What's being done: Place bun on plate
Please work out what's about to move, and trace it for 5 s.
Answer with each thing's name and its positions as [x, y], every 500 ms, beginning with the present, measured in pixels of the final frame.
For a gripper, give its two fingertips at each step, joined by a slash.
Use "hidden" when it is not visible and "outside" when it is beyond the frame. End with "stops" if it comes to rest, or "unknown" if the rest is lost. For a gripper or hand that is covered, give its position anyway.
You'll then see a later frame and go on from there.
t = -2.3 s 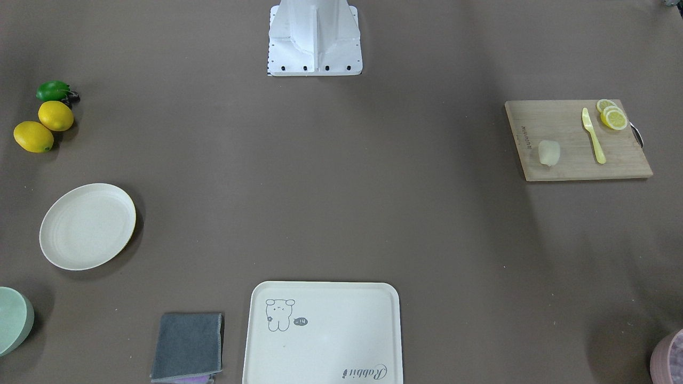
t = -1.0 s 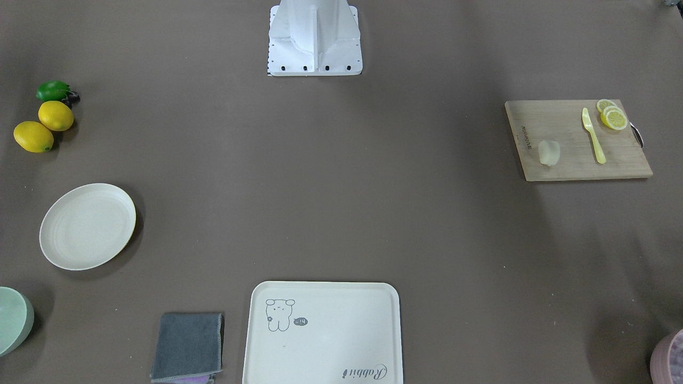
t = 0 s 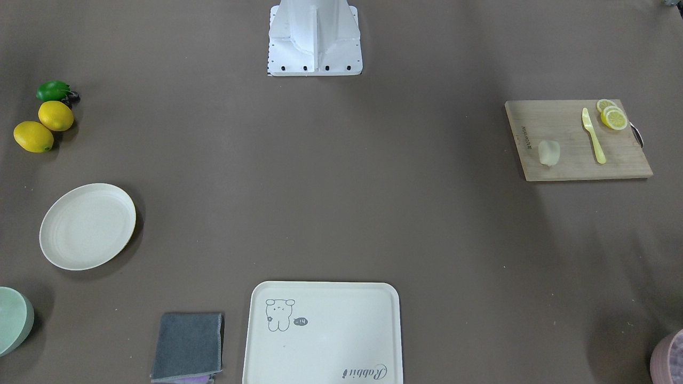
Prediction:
round white plate: [87, 226] [87, 226] [87, 226] [87, 226] [87, 226] [87, 226] [87, 226] [87, 226] [87, 226] [86, 226] [95, 213]
robot's right gripper: outside outside outside outside outside outside [27, 201]/outside [60, 214]/[20, 218] [66, 214]/[28, 217] [63, 217]/[47, 218] [61, 217]/[56, 217]

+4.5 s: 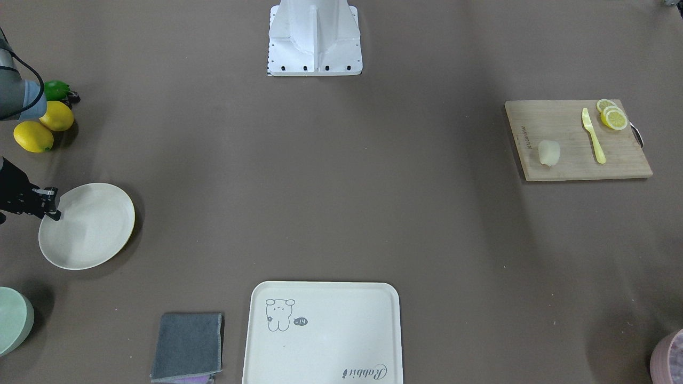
round white plate: [86, 226] [95, 213] [145, 200] [227, 176] [284, 174] [310, 173] [315, 172] [321, 172] stops
robot's left gripper: outside outside outside outside outside outside/[656, 175] [624, 175]/[593, 168] [594, 166]/[562, 160] [570, 168]/[537, 162] [569, 162]/[535, 156] [568, 157]/[538, 151]
robot's right gripper: [62, 217]/[48, 218] [61, 216]/[57, 217] [86, 206]/[84, 207] [185, 178]/[183, 179] [259, 170]/[258, 170] [277, 173]/[275, 173] [285, 167]/[284, 168] [294, 164]/[276, 167] [294, 166]/[260, 171] [288, 171]/[254, 175] [287, 171]/[254, 176]

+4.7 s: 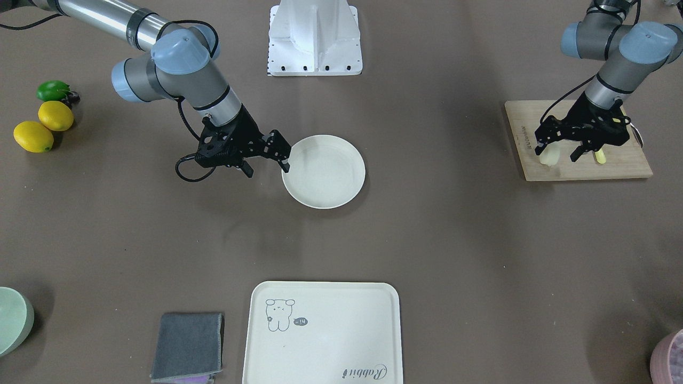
pale steamed bun: [549, 153] [550, 153] [551, 154] [548, 156] [536, 159] [523, 163] [492, 163] [406, 154] [345, 149] [333, 155] [327, 158]
robot's left gripper: [570, 161]/[537, 154] [567, 156]/[538, 150] [564, 153]/[539, 148] [557, 153]/[543, 150] [550, 150]/[547, 149] [544, 153]/[542, 152] [502, 165]/[498, 164] [402, 154]/[398, 154] [336, 145]/[333, 145] [326, 153]/[314, 153] [328, 151]/[311, 151]
robot's right gripper: [288, 171]/[254, 176] [287, 172]/[253, 176] [285, 172]/[252, 176] [285, 171]/[252, 176] [277, 169]/[243, 174] [228, 172]/[194, 174] [197, 172]/[164, 174] [123, 179]/[89, 182] [66, 172]/[30, 177] stops

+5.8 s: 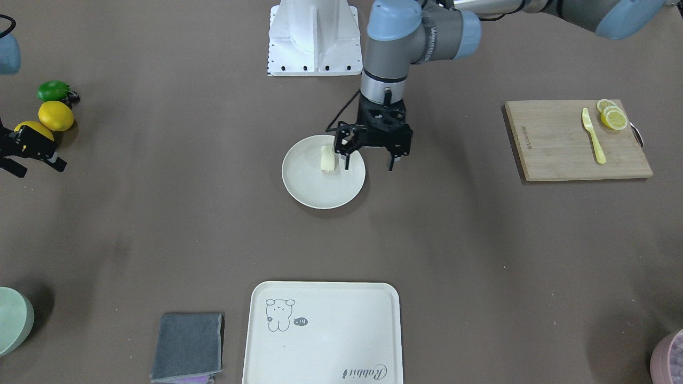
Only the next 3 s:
robot's left gripper: [397, 173]/[356, 172] [478, 207]/[435, 211] [535, 217]/[493, 224] [675, 192]/[629, 194] outside outside outside
robot's right gripper: [63, 169]/[27, 174] [18, 170]/outside outside outside stops

